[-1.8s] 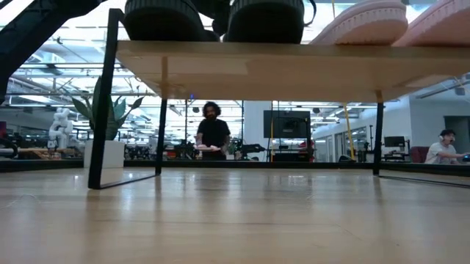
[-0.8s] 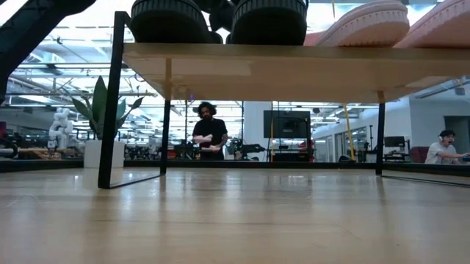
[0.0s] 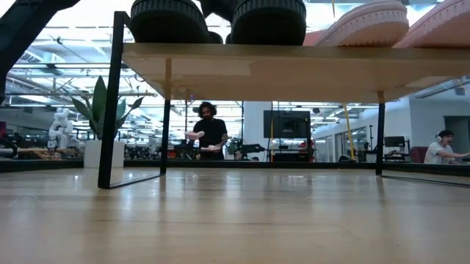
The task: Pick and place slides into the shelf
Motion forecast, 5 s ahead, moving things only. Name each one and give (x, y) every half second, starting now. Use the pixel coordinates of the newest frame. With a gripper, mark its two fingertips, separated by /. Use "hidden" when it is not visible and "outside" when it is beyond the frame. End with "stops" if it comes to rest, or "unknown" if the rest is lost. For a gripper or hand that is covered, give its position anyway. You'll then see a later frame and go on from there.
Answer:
wooden shelf with black metal legs: (287, 87) (287, 87) (287, 87) (287, 87) (286, 87) (281, 88) stops
black slide: (173, 21) (173, 21) (173, 21) (173, 21) (171, 22) (162, 23) (160, 23) stops
black slide: (268, 21) (268, 21) (268, 21) (268, 21) (266, 22) (255, 23) (252, 23) (251, 23) stops
pink slide: (361, 26) (361, 26) (361, 26) (361, 26) (358, 27) (349, 29) (346, 29) (344, 28) stops
pink slide: (444, 25) (444, 25) (444, 25) (444, 25) (442, 25) (436, 26) (433, 26) stops
left gripper: (263, 6)/(245, 28) outside outside (351, 1)/(342, 20) (357, 22)/(342, 39) (350, 28)/(333, 44) (348, 28)/(330, 45) outside (307, 0)/(303, 11) (310, 38)/(296, 45) (313, 37)/(301, 44)

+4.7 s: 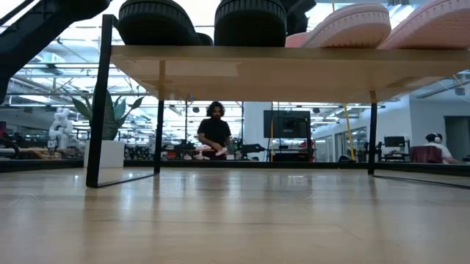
wooden shelf with black metal legs: (278, 88) (278, 86) (279, 84) (279, 83) (280, 79) stops
black slide: (160, 23) (156, 21) (152, 18) (148, 18) (142, 16) (139, 16) stops
black slide: (250, 23) (247, 20) (244, 17) (241, 15) (236, 12) (232, 11) stops
pink slide: (343, 28) (345, 23) (347, 18) (348, 16) (352, 10) stops
pink slide: (431, 26) (434, 21) (436, 17) (438, 14) (443, 8) stops
left gripper: (308, 43)/(296, 48) (316, 33)/(305, 40) (323, 23)/(314, 33) (329, 17)/(316, 31) (330, 15)/(317, 30) (322, 15)/(310, 27) outside outside outside outside (87, 12)/(82, 38)

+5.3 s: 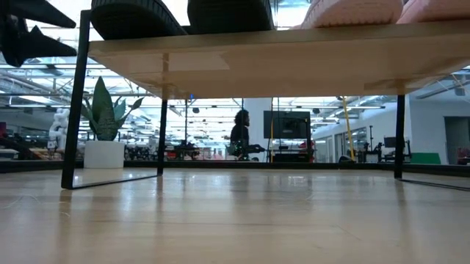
left gripper: (76, 25)/(77, 53) (65, 54)/(70, 80) (69, 63)/(72, 85) (74, 72)/(74, 90) (78, 78)/(75, 95) (79, 89)/(76, 105) (90, 102)/(85, 107) (90, 104)/(87, 108) (100, 103)/(96, 106) (123, 99)/(119, 102) (122, 83)/(119, 86)
right gripper: outside outside outside outside (358, 96)/(358, 100) (355, 103)/(358, 107) (356, 107)/(359, 111) stops

